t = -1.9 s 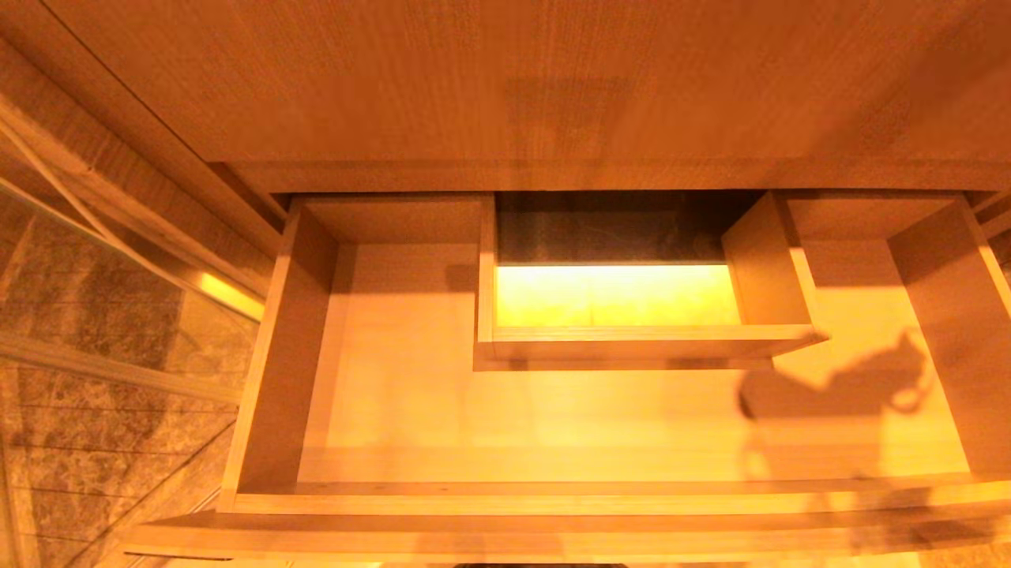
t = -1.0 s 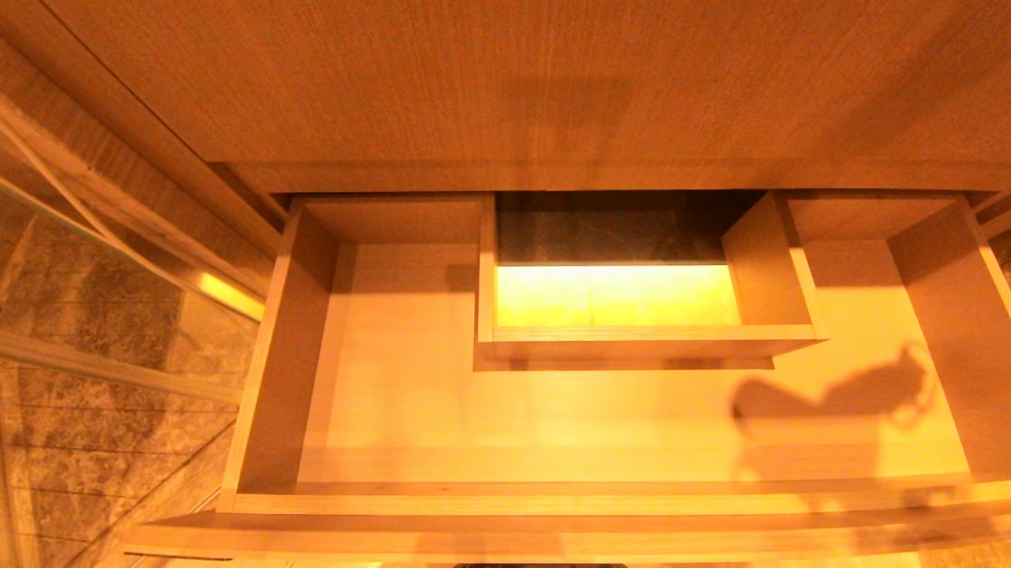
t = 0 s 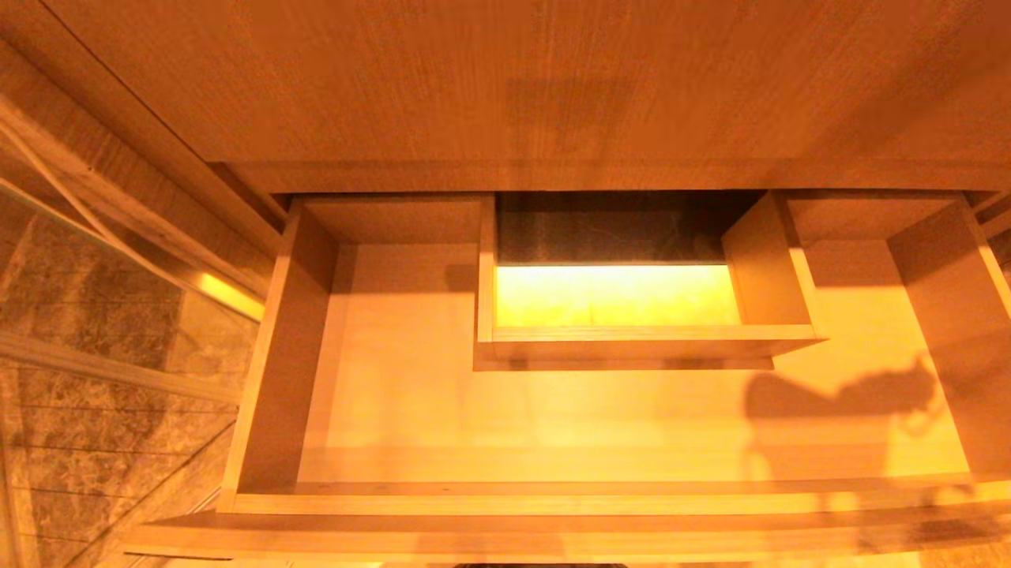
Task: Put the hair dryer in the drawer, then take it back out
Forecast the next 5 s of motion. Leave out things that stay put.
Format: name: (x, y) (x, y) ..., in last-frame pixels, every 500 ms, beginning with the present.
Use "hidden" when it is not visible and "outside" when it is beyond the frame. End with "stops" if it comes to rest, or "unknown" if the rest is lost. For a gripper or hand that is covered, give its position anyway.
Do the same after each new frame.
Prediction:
wooden drawer: (619, 376) (619, 376) (619, 376) (619, 377) (617, 382) (616, 385) (615, 387) (613, 391) (613, 391) (616, 422) (620, 450)

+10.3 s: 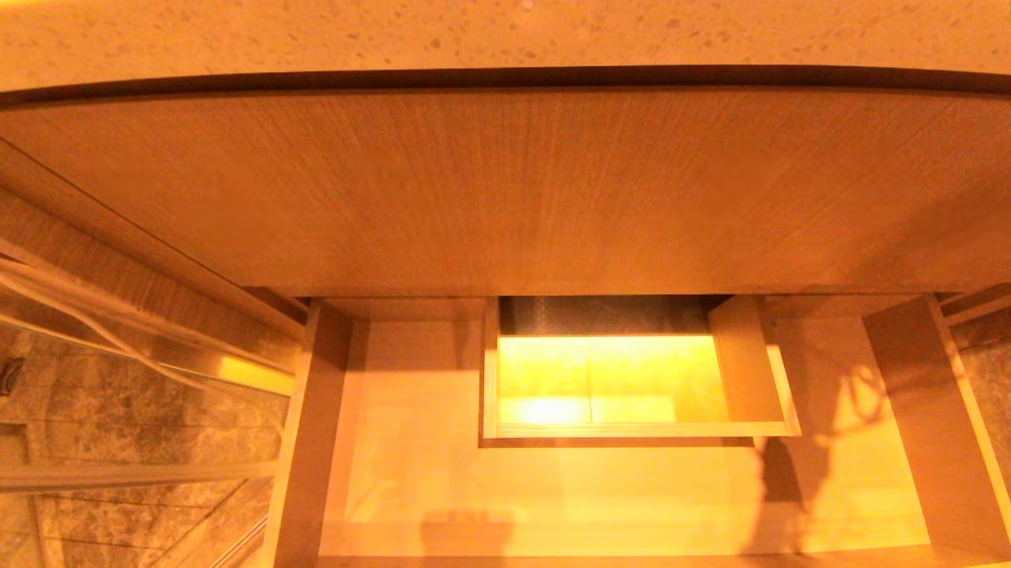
wooden drawer: (622, 462) (622, 462) (622, 462) (622, 462) (622, 462) (625, 462) (631, 462) (632, 462) (631, 458) (625, 426) (619, 394)

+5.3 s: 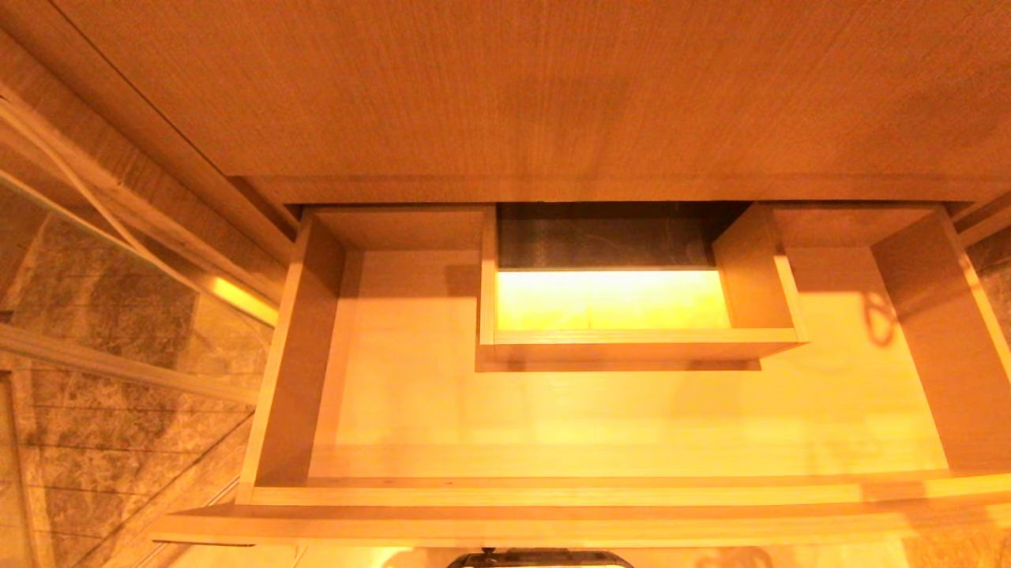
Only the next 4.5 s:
wooden drawer: (616, 377) (616, 377) (616, 377) (616, 377) (616, 377) (616, 377) (616, 377) (616, 376) (615, 364) (610, 314)

